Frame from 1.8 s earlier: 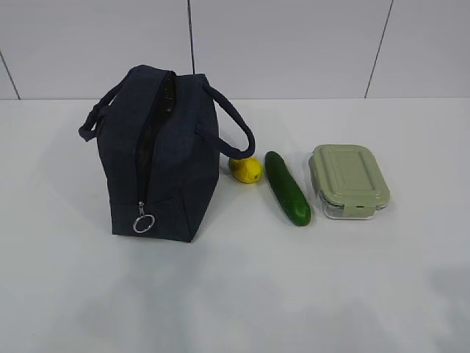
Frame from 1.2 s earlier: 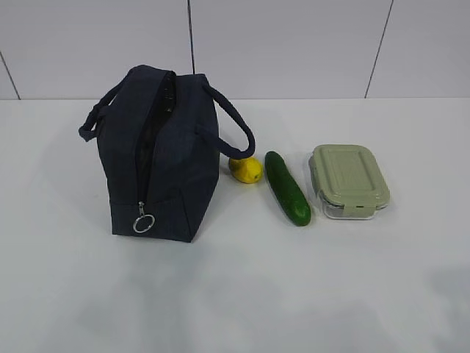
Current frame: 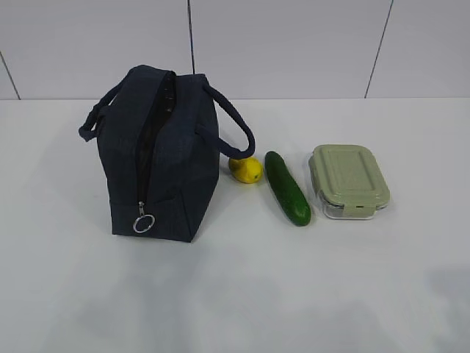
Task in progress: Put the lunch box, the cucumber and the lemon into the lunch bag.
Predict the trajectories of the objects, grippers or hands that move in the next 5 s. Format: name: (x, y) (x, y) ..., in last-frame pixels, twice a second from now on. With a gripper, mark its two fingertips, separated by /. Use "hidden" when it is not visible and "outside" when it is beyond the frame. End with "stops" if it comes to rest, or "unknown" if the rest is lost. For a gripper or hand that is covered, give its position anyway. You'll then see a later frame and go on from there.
robot's right gripper: outside outside outside outside outside (435, 55)/outside (366, 41)/(390, 57) (398, 80)/(415, 100) (382, 150)/(399, 165) (371, 159)/(387, 175) (371, 153)/(389, 168)

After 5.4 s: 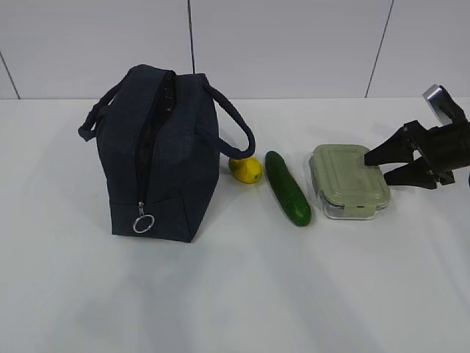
green-lidded lunch box: (350, 181) (347, 181) (345, 181) (343, 180) (344, 181) (343, 182) (342, 182) (341, 180) (341, 174) (341, 171) (344, 159)
robot's right gripper: (366, 163)/(382, 179) (357, 170)/(371, 189) (355, 170)/(367, 188) (356, 172)/(365, 187) (356, 174)/(366, 189) (357, 176)/(365, 188) (357, 176)/(365, 188) (356, 172)/(364, 184) (356, 166)/(363, 179) (356, 165)/(363, 179) (358, 156)/(365, 170)

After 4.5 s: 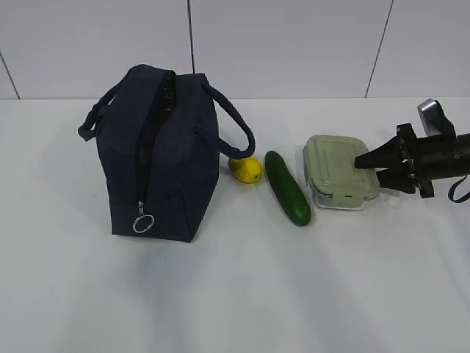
navy lunch bag: (160, 153) (160, 153) (160, 153) (160, 153) (160, 153) (161, 153) (160, 149) (163, 146) (176, 149) stops
green-lidded lunch box: (341, 171) (344, 159) (347, 147) (347, 147) (347, 147) (349, 134) (330, 115) (284, 92) (236, 62) (205, 74) (214, 92)
robot's left gripper: outside outside outside (57, 117)/(81, 110) (99, 123)/(121, 116) (118, 135)/(134, 128) (129, 129)/(130, 128) (133, 121)/(134, 120) (151, 122)/(152, 122) (151, 121)/(153, 121) (154, 120)/(156, 119)
robot's right gripper: (356, 165)/(363, 179) (358, 157)/(365, 170) (362, 141)/(369, 155) (362, 140)/(369, 155) (362, 140)/(370, 155) (365, 130)/(372, 144) (343, 112)/(350, 128) (296, 79)/(304, 96) (254, 53)/(261, 73) (225, 62)/(234, 82) (228, 82)/(240, 98)

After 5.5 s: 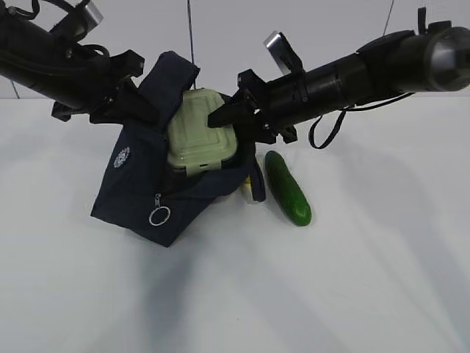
navy lunch bag: (172, 154) (165, 155) (164, 158) (162, 160) stops
green-lidded lunch box: (200, 133) (183, 138) (173, 163) (173, 172) stops
robot's left gripper: (158, 121)/(159, 120) (160, 123)/(162, 122) (162, 126)/(163, 125) (154, 129)/(155, 128) (148, 133)/(149, 133) stops
robot's right gripper: (207, 123)/(220, 135) (188, 124)/(202, 135) (179, 119)/(194, 133) (201, 118)/(216, 126) (269, 147)/(287, 146) (276, 157)/(305, 157) (268, 173)/(297, 171) (267, 181)/(295, 179) (266, 180)/(294, 178) (268, 179)/(294, 177) (263, 182)/(290, 181)

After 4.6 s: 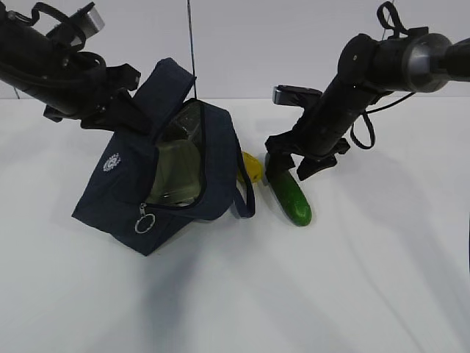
navy lunch bag: (161, 160) (161, 160) (161, 160) (161, 160) (161, 160) (161, 160) (162, 160) (163, 160) (160, 161) (149, 162) (132, 163)
green-lidded lunch box: (170, 172) (170, 172) (170, 172) (170, 172) (170, 172) (170, 172) (171, 173) (172, 173) (169, 173) (154, 173) (129, 175)
green cucumber: (287, 188) (286, 188) (284, 189) (287, 191) (284, 163) (251, 126) (206, 130) (185, 150) hidden hidden hidden
robot's left gripper: (149, 130)/(151, 130) (149, 130)/(151, 130) (149, 130)/(151, 130) (149, 130)/(151, 130) (150, 130)/(151, 129) (150, 130)/(151, 129) (151, 130)/(152, 130) (154, 133)/(155, 132) (152, 134)/(154, 134) (129, 137)/(130, 136) (89, 140)/(91, 139)
robot's right gripper: (267, 179)/(294, 178) (263, 182)/(289, 181) (268, 182)/(285, 181) (271, 184)/(284, 183) (275, 154)/(288, 152) (235, 91)/(248, 96) (188, 111)/(201, 121) (176, 118)/(190, 128) (176, 124)/(191, 133) (190, 105)/(206, 110) (235, 125)/(251, 122)

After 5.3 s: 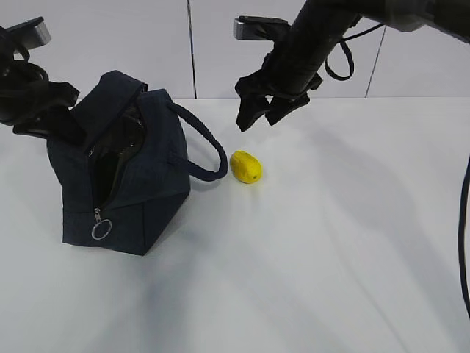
yellow lemon: (246, 168) (246, 168) (246, 168) (247, 165) (248, 160) (227, 114) (184, 65) (135, 123) (123, 152) (111, 181) (107, 191)
robot's right gripper: (239, 128)/(262, 123) (236, 160)/(262, 154) (230, 167)/(256, 161) (227, 173)/(252, 169) (236, 172)/(253, 168) (214, 117)/(232, 118) (170, 62)/(190, 73) (122, 122)/(146, 124) (122, 133)/(149, 134) (122, 114)/(149, 114) (153, 90)/(182, 89)

